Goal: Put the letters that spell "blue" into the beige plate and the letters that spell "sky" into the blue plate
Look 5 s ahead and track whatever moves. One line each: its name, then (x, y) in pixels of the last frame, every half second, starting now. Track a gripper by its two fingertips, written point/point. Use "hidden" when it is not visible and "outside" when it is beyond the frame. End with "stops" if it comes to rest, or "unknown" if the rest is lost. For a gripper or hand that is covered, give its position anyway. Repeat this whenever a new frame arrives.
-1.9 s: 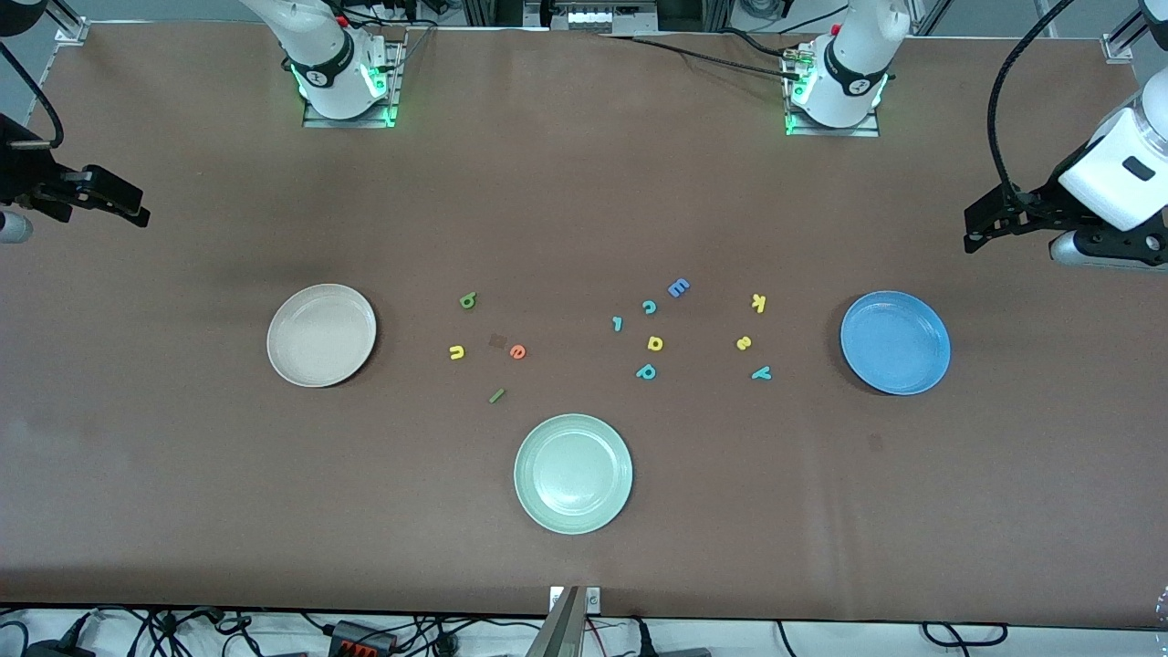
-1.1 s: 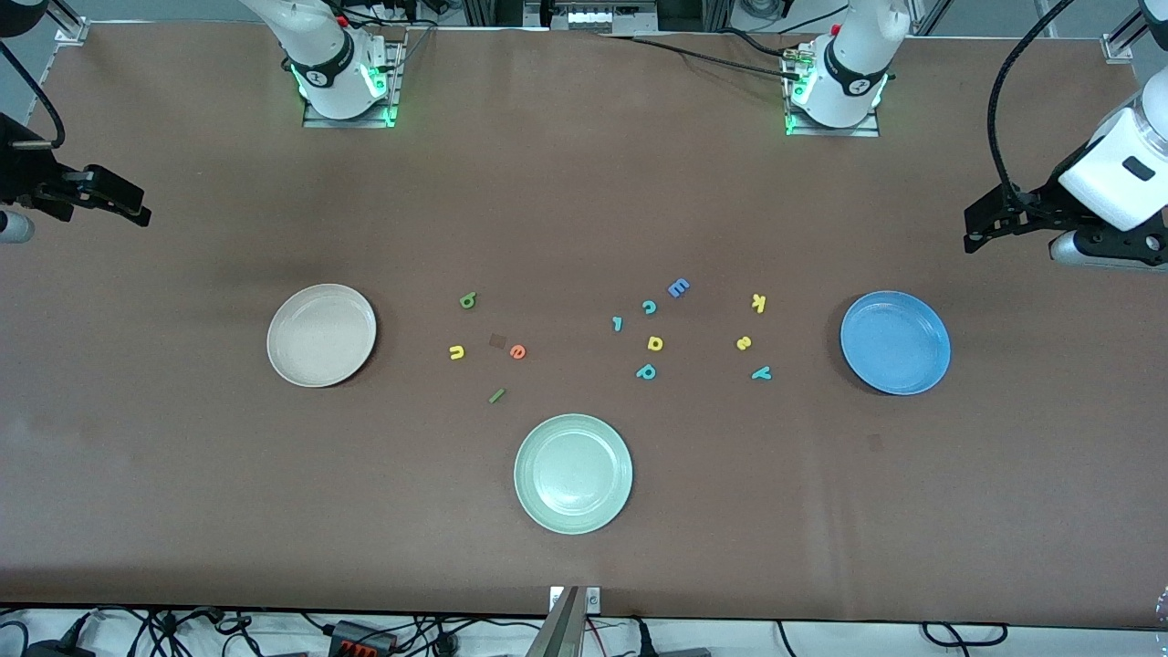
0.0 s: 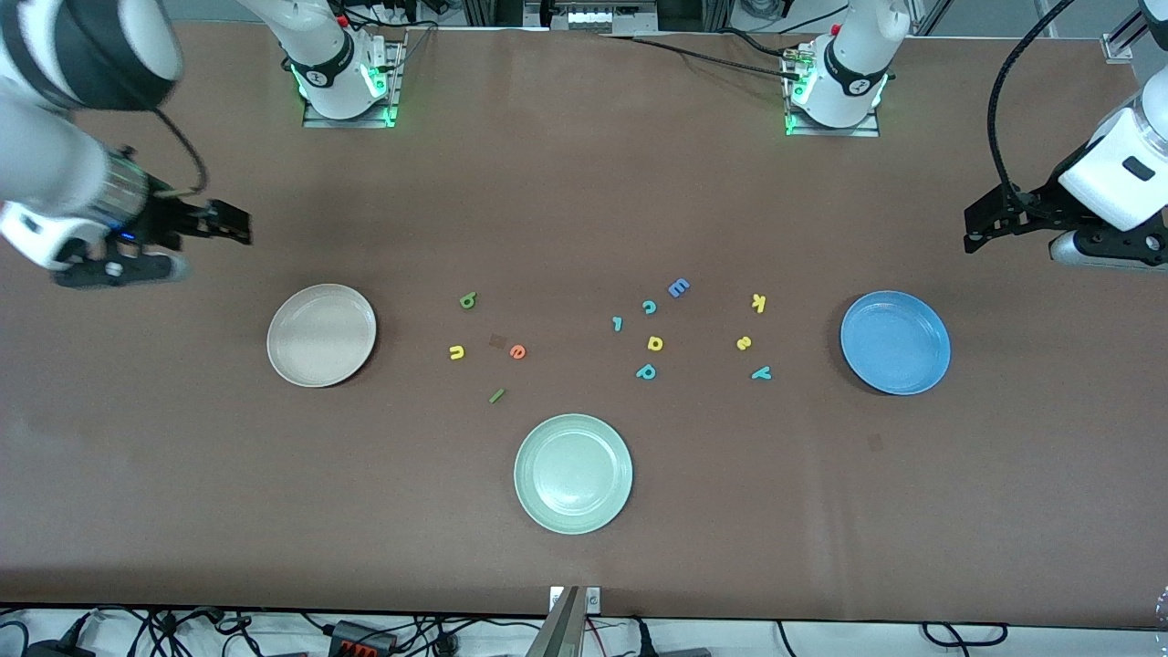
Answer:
robot's left gripper: (969, 247)/(1046, 253) (968, 246)/(1046, 252) (913, 241)/(983, 250) (808, 293)/(864, 310) (772, 328)/(819, 349) (711, 328)/(756, 343) (723, 333)/(748, 341) (728, 336)/(747, 342) (731, 339)/(743, 343) (774, 338)/(787, 343) (876, 333)/(889, 338)
robot's right gripper: (189, 246)/(251, 240) (321, 269)/(377, 267) (380, 294)/(430, 293) (423, 302)/(466, 303) (444, 297)/(483, 301) (451, 296)/(487, 301) (458, 297)/(486, 301) (456, 305)/(471, 308) (376, 322)/(391, 325) (311, 329)/(326, 331) (301, 356)/(340, 363)

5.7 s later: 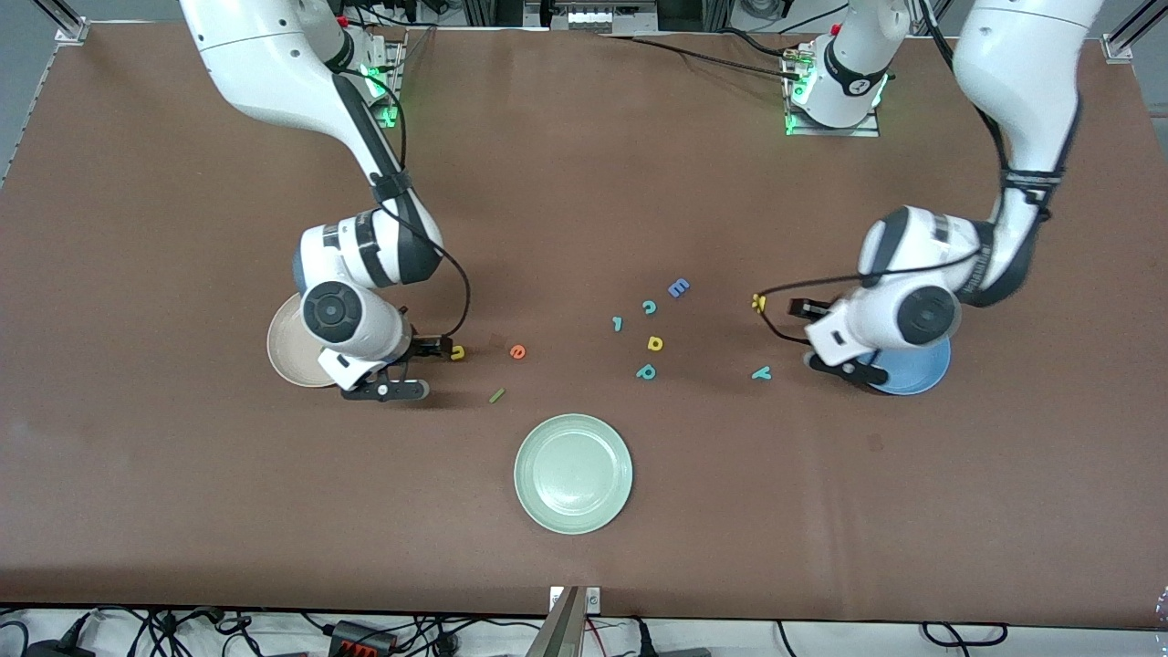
yellow letter u: (456, 352) (456, 352) hidden hidden hidden hidden hidden (350, 332) stops
yellow letter k: (757, 303) (757, 303) hidden hidden hidden hidden hidden hidden hidden hidden (878, 350)
robot's left gripper: (796, 310)/(844, 321) (753, 299)/(798, 307) (745, 301)/(781, 309) (751, 304)/(764, 307) (772, 302)/(783, 304) (860, 326)/(872, 330) (875, 331)/(898, 340) (856, 335)/(904, 354) (786, 353)/(831, 379) (770, 364)/(805, 399) (758, 359)/(781, 400)
robot's right gripper: (393, 351)/(441, 351) (427, 354)/(474, 352) (444, 358)/(474, 356) (453, 358)/(466, 358) (420, 367)/(433, 368) (341, 346)/(354, 347) (345, 332)/(360, 333) (340, 350)/(387, 353) (441, 347)/(489, 354) (482, 350)/(525, 366) (500, 348)/(542, 366)

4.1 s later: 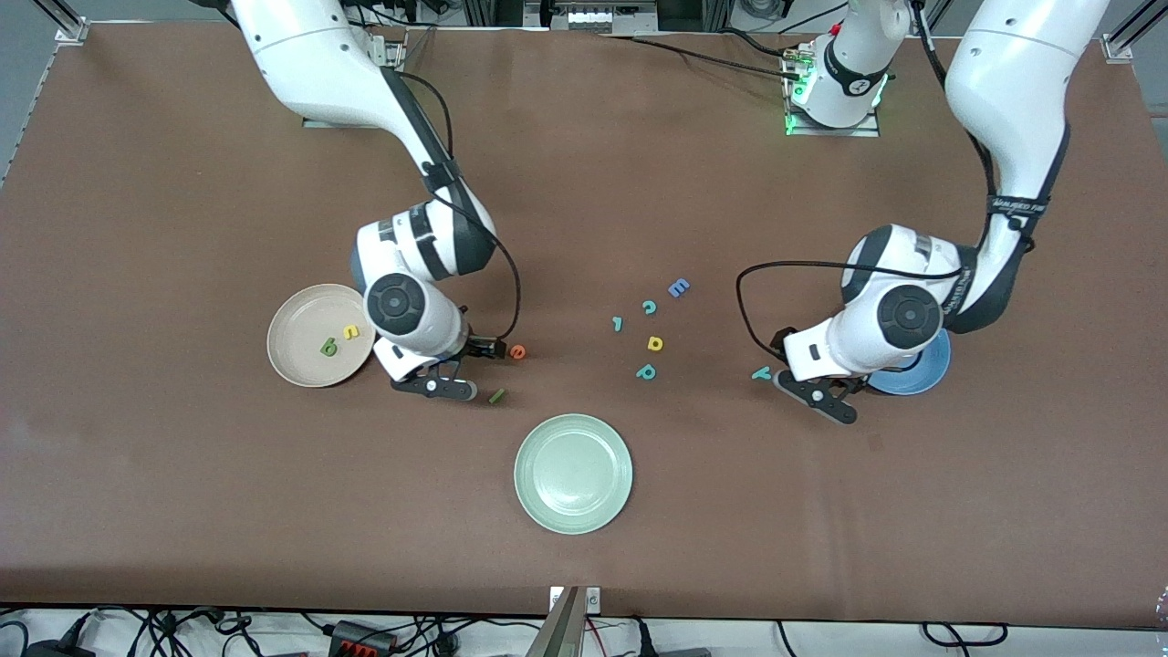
orange letter e: (516, 350) hidden hidden hidden hidden hidden hidden hidden hidden (327, 316) (327, 316)
teal letter y: (761, 374) hidden hidden (761, 374) (763, 374) (794, 377) hidden hidden hidden (872, 339) (872, 339)
robot's left gripper: (780, 354)/(825, 380) (768, 364)/(801, 401) (757, 358)/(780, 399) (756, 364)/(769, 389) (757, 370)/(763, 381) (789, 370)/(796, 382) (882, 358)/(893, 368) (858, 327)/(870, 338) (856, 317)/(892, 347) (883, 311)/(931, 342) (921, 297)/(979, 325)
robot's right gripper: (446, 346)/(494, 354) (484, 350)/(527, 367) (501, 347)/(543, 366) (508, 347)/(541, 363) (519, 355)/(532, 361) (472, 363)/(484, 368) (377, 336)/(390, 340) (315, 309)/(330, 311) (307, 309)/(330, 313) (315, 348)/(366, 352) (404, 370)/(448, 389)

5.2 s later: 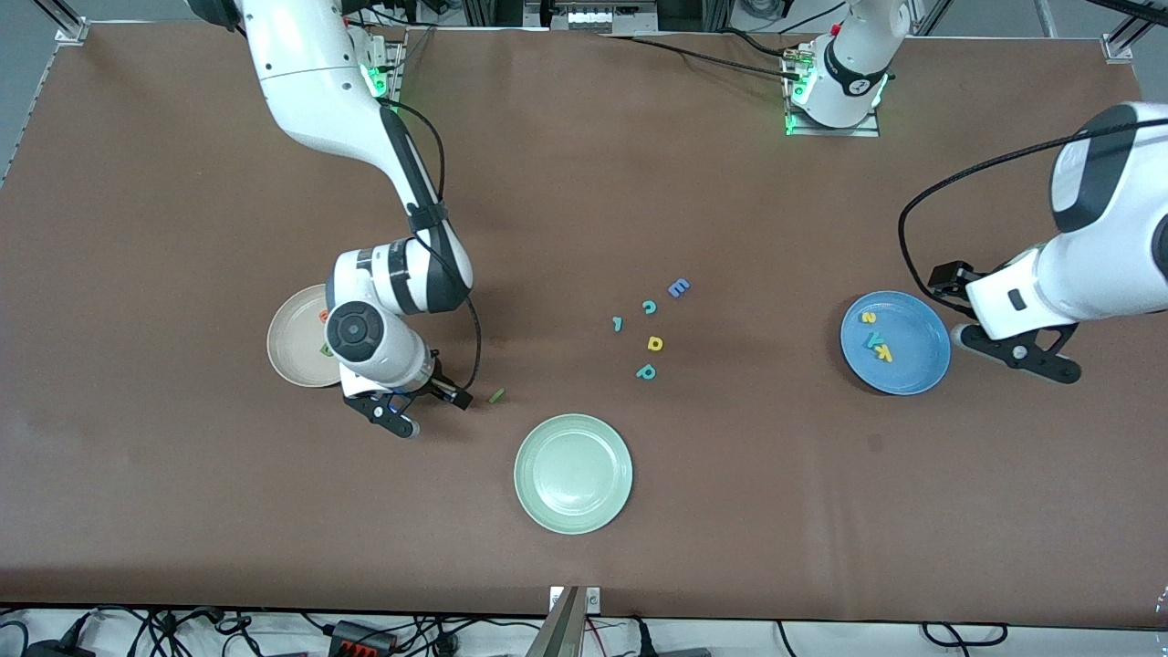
green letter l: (496, 394) (496, 394) hidden hidden hidden hidden hidden hidden hidden (312, 330) (312, 330)
robot's left gripper: (938, 290)/(1003, 313) (962, 274)/(1035, 279) (981, 269)/(1051, 266) (964, 252)/(1036, 260) (973, 245)/(1046, 253) (979, 240)/(1053, 246) stops
robot's right gripper: (422, 375)/(461, 400) (458, 386)/(494, 415) (478, 379)/(507, 405) (489, 388)/(501, 399) (495, 395)/(499, 398) (442, 367)/(445, 369) (343, 326)/(348, 327) (301, 322)/(305, 322) (290, 330)/(311, 334) (210, 331)/(264, 339) (203, 336)/(260, 343)

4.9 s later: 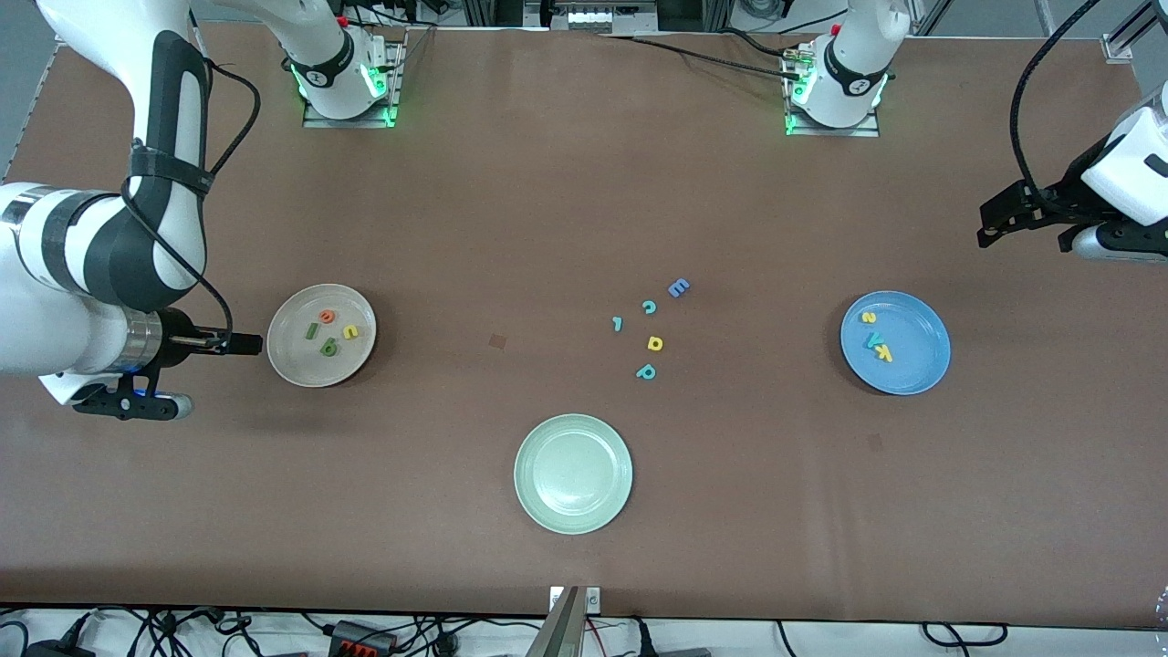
robot's right gripper: (202, 336)/(258, 342) (191, 319)/(253, 326) (52, 288)/(117, 297) (2, 261)/(78, 269) (43, 242)/(114, 248) (56, 224)/(125, 230) (59, 222)/(128, 229) (66, 222)/(134, 229) (68, 214)/(137, 220) stops

